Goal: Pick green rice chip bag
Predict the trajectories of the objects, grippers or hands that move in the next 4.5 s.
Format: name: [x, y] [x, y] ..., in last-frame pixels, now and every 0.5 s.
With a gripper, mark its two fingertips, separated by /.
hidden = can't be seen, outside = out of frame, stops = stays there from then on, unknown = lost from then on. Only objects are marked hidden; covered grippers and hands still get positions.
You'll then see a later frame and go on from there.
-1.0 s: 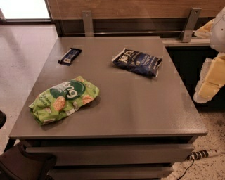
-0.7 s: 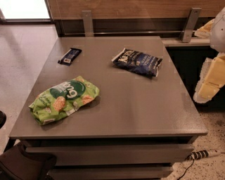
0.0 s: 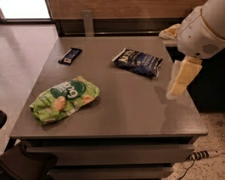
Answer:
robot gripper: [170, 98]/[160, 34] [138, 100]/[120, 41] [114, 106]/[91, 48] [100, 110]/[81, 50] [98, 109]/[77, 50] [88, 109]/[67, 58] [79, 110]/[56, 66] [72, 113]/[59, 82] [69, 109]/[60, 87] [69, 108]/[61, 88]

